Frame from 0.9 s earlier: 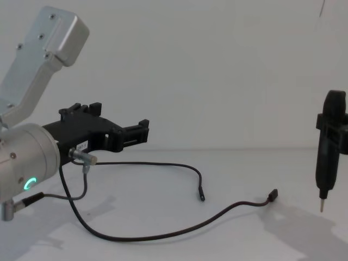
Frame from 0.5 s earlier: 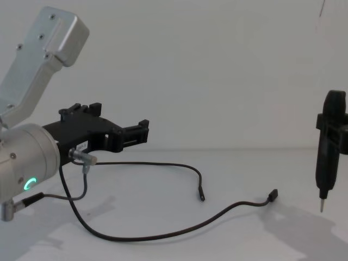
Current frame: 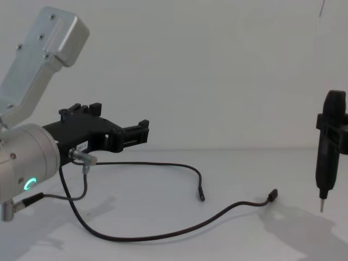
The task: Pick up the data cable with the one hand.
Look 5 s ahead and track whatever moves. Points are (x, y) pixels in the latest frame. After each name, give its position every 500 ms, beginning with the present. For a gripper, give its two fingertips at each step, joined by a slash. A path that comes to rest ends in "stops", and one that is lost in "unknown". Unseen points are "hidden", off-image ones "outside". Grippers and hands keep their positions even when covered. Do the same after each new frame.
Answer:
black data cable: (155, 204) (155, 204) (155, 204) (155, 204) (155, 204) (155, 204) (155, 204) (155, 204) (149, 204) (148, 202) (149, 196)
black test pen: (330, 146) (330, 146) (330, 146) (330, 146) (330, 146) (330, 146) (330, 146) (330, 146) (330, 146) (331, 141) (335, 99)
left gripper: (145, 132)/(96, 113) (147, 141)/(102, 121) (162, 151)/(121, 129) (192, 167)/(152, 144) (223, 184)/(182, 158) (242, 198)/(200, 173) (250, 212)/(208, 187) (244, 217)/(215, 198) (232, 214)/(223, 206) (227, 211)/(222, 206) (225, 198)/(220, 192)
right gripper: (325, 126)/(319, 121) (325, 126)/(319, 121) (325, 126)/(319, 121) (325, 126)/(319, 121) (325, 126)/(319, 121) (325, 126)/(319, 121) (325, 126)/(319, 121) (325, 126)/(319, 121) (325, 126)/(319, 121) (328, 121)/(321, 116) (335, 78)/(328, 73)

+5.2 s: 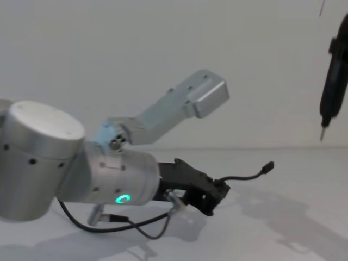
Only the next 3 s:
black data cable: (151, 193) (153, 187) stops
black test pen: (338, 73) (329, 38) (314, 43) (299, 58) (294, 66) (291, 71) (288, 76)
left gripper: (225, 190)/(220, 184) (214, 178)/(209, 172) (211, 175)/(206, 170) (209, 174)/(204, 168) stops
right gripper: (339, 50)/(332, 46) (332, 10)/(325, 7) (319, 15)/(312, 12) (302, 34)/(294, 30) (296, 44)/(288, 39) (293, 50)/(285, 45) (289, 57)/(282, 51)

